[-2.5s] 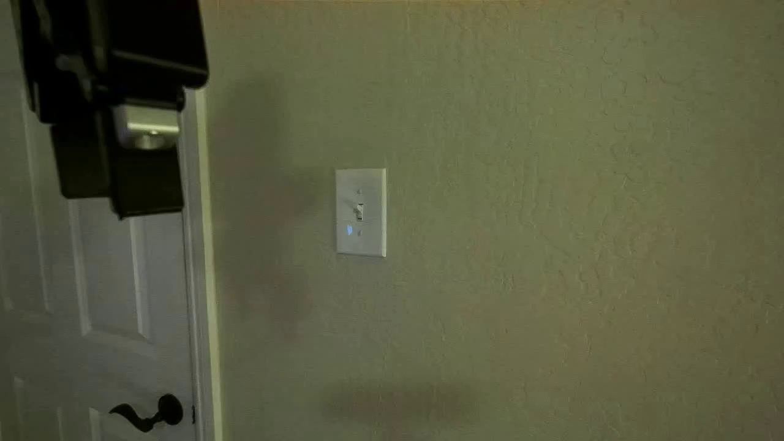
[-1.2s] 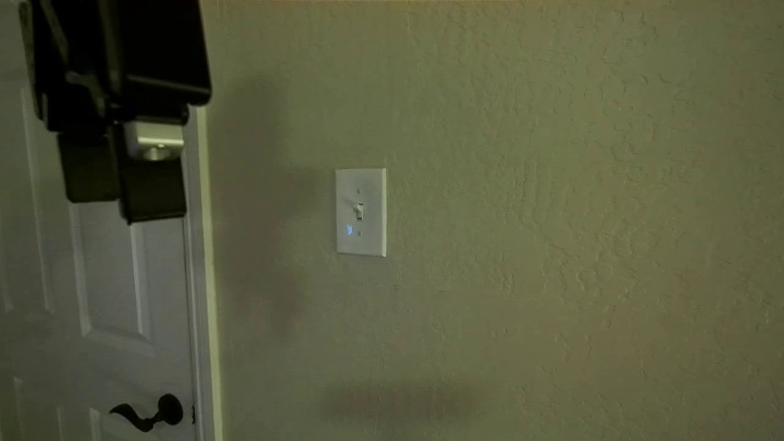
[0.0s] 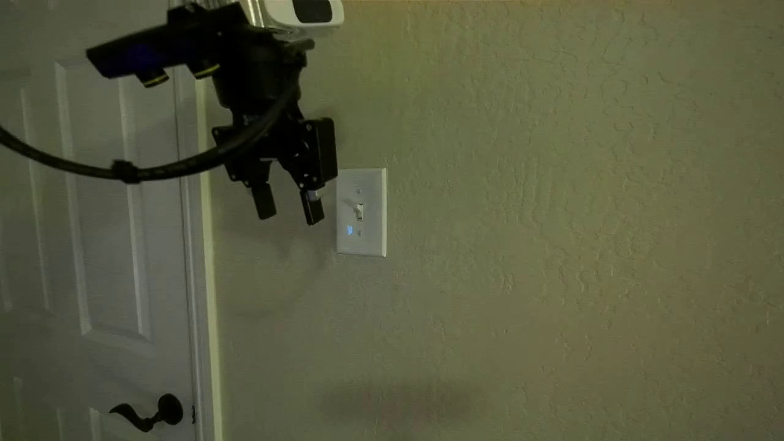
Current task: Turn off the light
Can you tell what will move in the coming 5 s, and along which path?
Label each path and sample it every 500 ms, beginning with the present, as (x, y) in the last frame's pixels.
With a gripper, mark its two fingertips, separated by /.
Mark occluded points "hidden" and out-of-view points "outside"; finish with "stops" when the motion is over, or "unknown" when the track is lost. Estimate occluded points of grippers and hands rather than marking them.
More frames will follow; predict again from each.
gripper: (316, 223)/(270, 219) (338, 199)/(322, 200) (349, 204)/(346, 204) (358, 199)/(354, 199) (371, 208)/(366, 208) (372, 202)/(368, 202) (364, 197)/(360, 197) (362, 202)/(358, 202) (361, 209)/(357, 209) (360, 216)/(356, 216) (362, 228)/(357, 227)

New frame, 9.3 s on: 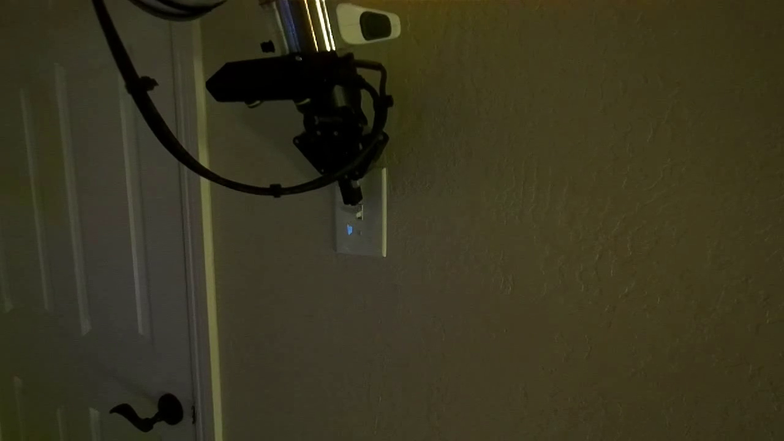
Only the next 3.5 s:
gripper: (356, 206)/(352, 205) (356, 210)/(352, 209) (360, 217)/(356, 217) (362, 222)/(358, 222) (356, 215)/(352, 214) (284, 244)/(279, 242) (241, 279)/(228, 276) (243, 289)/(193, 274)

